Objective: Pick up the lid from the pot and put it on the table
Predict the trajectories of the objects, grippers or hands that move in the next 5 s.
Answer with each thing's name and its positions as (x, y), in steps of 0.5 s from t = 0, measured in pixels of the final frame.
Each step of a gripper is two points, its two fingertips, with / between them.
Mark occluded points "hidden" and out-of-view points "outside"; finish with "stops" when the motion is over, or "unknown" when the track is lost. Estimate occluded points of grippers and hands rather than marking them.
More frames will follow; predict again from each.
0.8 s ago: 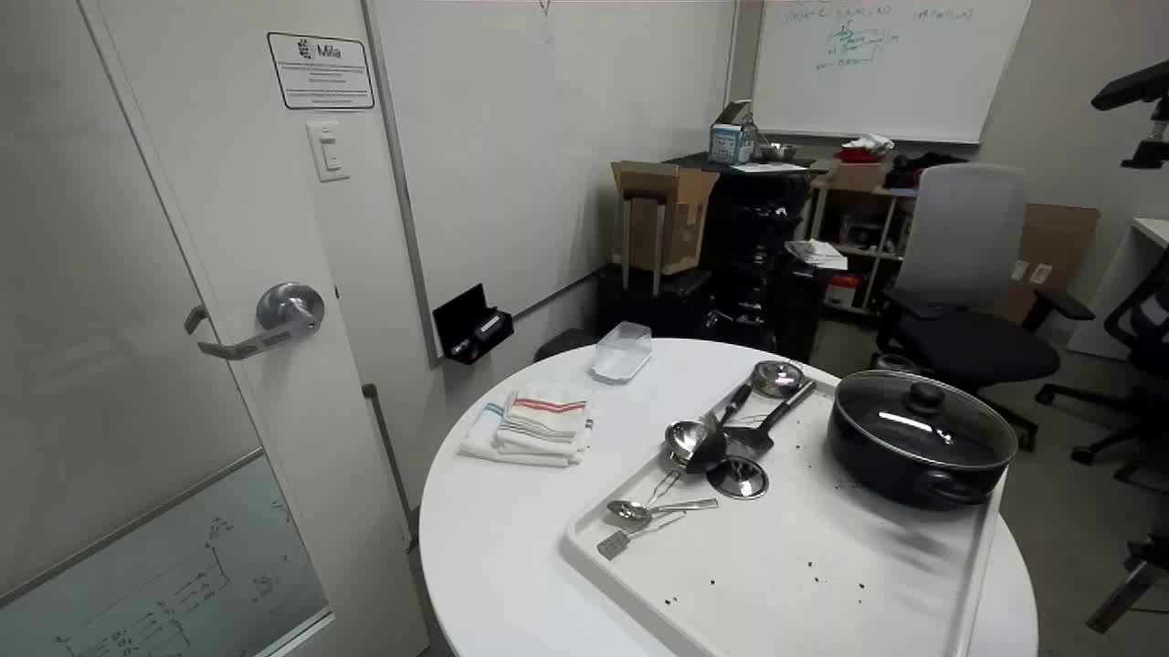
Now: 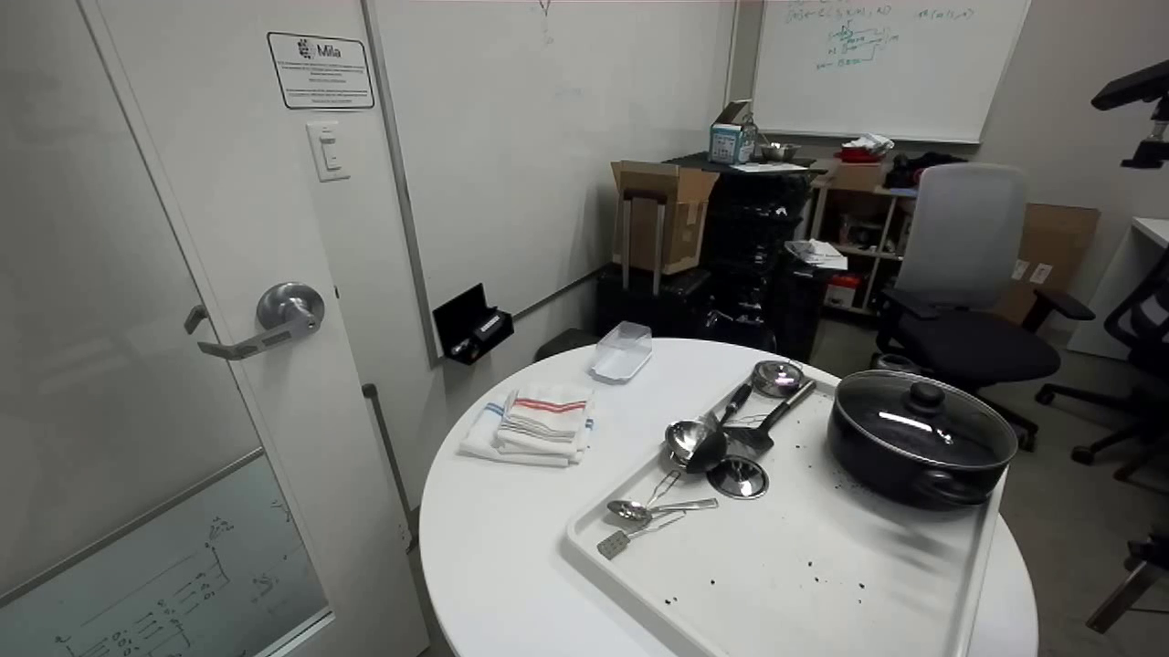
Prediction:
gripper: outside outside outside (1102, 253)/(1070, 261) (1026, 294)/(975, 300) (977, 321)/(921, 326) (951, 340)/(897, 346) (954, 362)/(900, 370) (957, 376)/(903, 385) (947, 387)/(894, 398) (937, 391)/(895, 400)

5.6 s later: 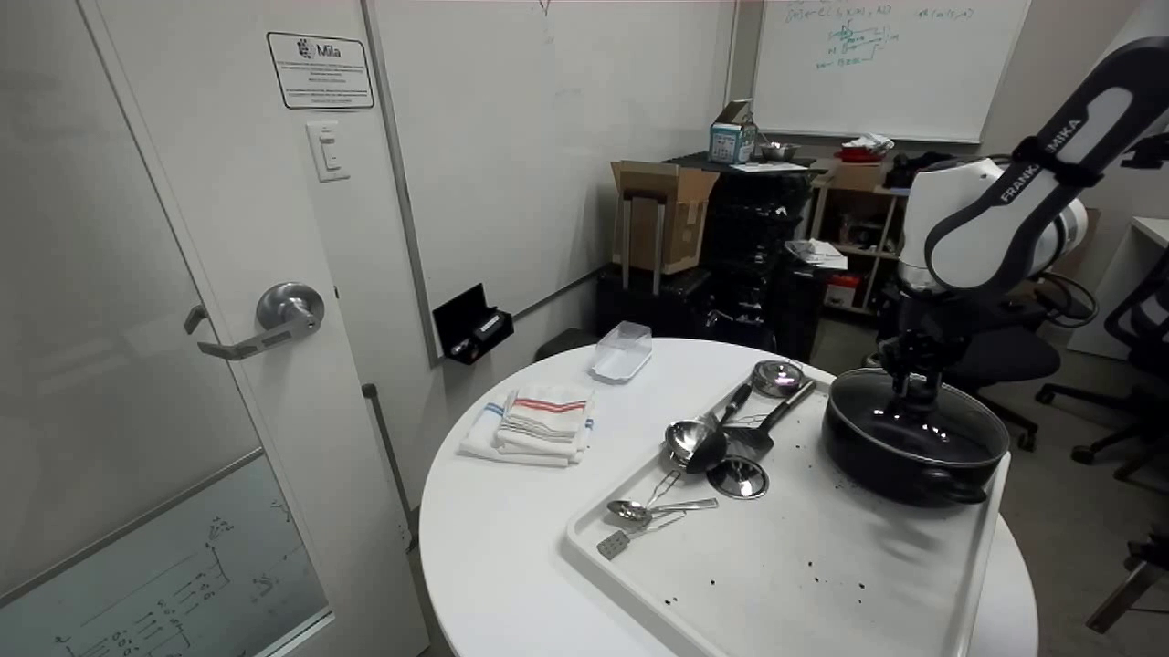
glass lid with black knob: (919, 416) (910, 402) (901, 389) (891, 385) (879, 407) (868, 445) (862, 494) (858, 532) (856, 557) (851, 572) (846, 582)
gripper: (929, 388)/(902, 394) (927, 384)/(899, 389) (917, 358)/(889, 362) (900, 352)/(875, 359) (881, 370)/(860, 384) (865, 401)/(849, 424) (854, 443)/(843, 473) (848, 484)/(840, 516) (847, 508)/(844, 541) (841, 530)/(842, 564) (833, 537)/(835, 570)

